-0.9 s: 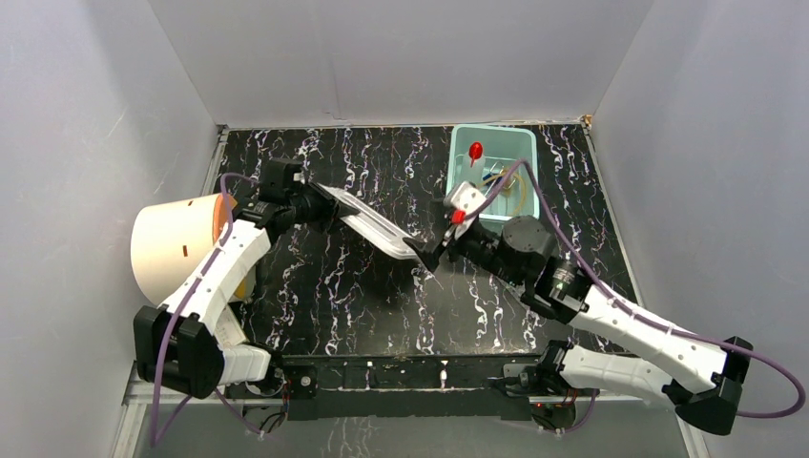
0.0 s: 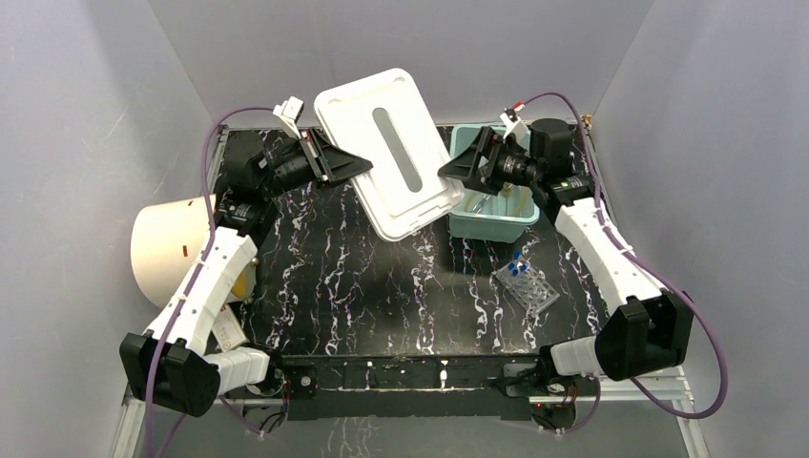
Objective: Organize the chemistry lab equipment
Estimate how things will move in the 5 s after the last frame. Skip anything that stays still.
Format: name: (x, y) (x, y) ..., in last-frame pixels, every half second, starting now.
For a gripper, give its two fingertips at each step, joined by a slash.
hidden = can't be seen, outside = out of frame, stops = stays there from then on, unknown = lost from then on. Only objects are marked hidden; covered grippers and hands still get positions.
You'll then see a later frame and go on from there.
white plastic lid: (393, 152) (406, 161) (419, 159) (467, 153) (497, 162) (497, 161) (496, 161) (493, 165) stops
robot's left gripper: (371, 165)/(372, 164) (375, 173)/(375, 173) (372, 179)/(377, 171) (357, 195)/(373, 179) (356, 212)/(373, 195) stops
robot's right gripper: (439, 170)/(456, 180) (448, 154)/(451, 159) (459, 154)/(459, 157) (518, 148)/(519, 153) (531, 162)/(532, 167) (529, 160)/(530, 165) (529, 160)/(530, 165) (526, 166)/(527, 171) (530, 170)/(535, 181) (545, 162)/(560, 180) (539, 176)/(554, 189)

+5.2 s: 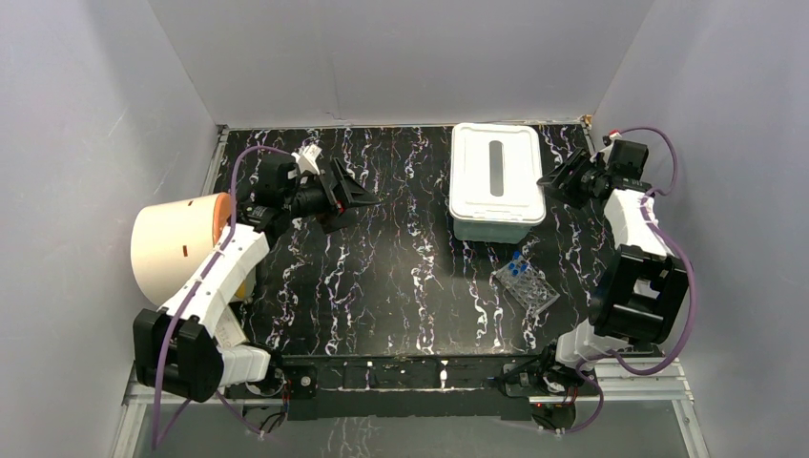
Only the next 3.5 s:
robot's left gripper: (360, 218)/(378, 200) (382, 212)/(401, 196) (425, 187)/(444, 179) (442, 197)/(457, 193) (438, 197)/(455, 192) (396, 184)/(431, 181) (316, 189)/(358, 185) (264, 178)/(309, 171)
robot's right gripper: (540, 180)/(553, 192) (542, 183)/(556, 195) (505, 163)/(529, 170) (490, 168)/(521, 171) (493, 174)/(523, 177) (517, 167)/(556, 174) (551, 185)/(596, 195) (586, 180)/(634, 195)

